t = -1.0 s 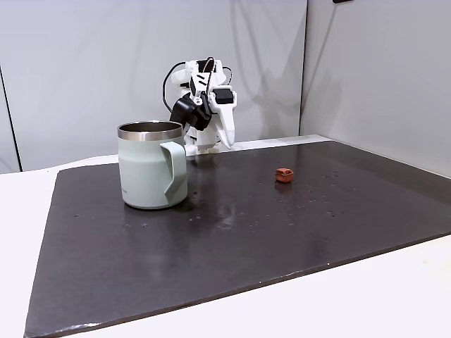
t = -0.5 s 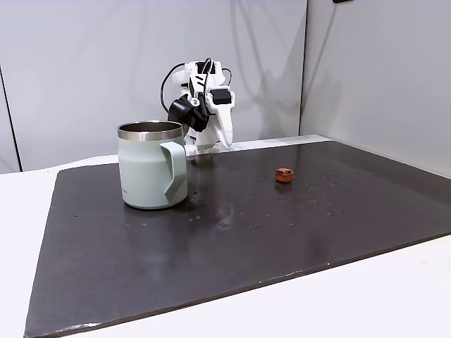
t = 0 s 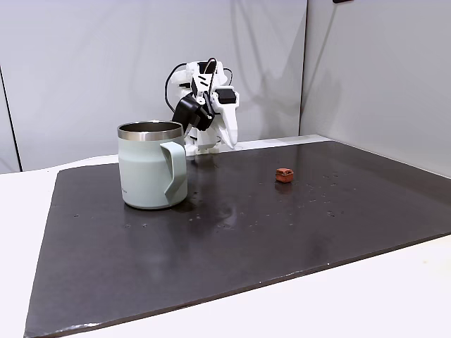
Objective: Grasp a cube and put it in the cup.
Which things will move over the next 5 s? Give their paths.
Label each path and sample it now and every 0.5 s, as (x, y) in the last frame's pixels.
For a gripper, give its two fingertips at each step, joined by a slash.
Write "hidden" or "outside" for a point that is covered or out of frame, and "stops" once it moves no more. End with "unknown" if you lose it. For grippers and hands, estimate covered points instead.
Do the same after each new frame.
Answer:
small red-brown cube: (284, 175) (284, 175) (284, 175) (284, 175) (284, 175) (284, 175) (284, 175) (283, 175) (280, 175) (271, 136) (262, 97)
white robot gripper: (233, 148)/(231, 146) (243, 118)/(240, 118) (266, 122)/(262, 121) (275, 138)/(270, 138) (280, 149)/(275, 147) (286, 162)/(274, 159) (292, 176)/(273, 171) (293, 184)/(272, 177) (285, 182)/(271, 176) (274, 141)/(263, 139) (264, 100)/(255, 102)

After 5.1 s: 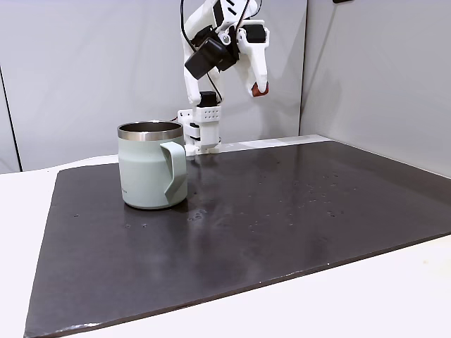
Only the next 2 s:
small red-brown cube: (260, 89) (222, 73) (173, 83) (151, 98) (150, 108)
white robot gripper: (262, 92)/(253, 94) (220, 74)/(215, 80) (166, 84)/(168, 87) (143, 100)/(148, 99) (143, 112)/(146, 108)

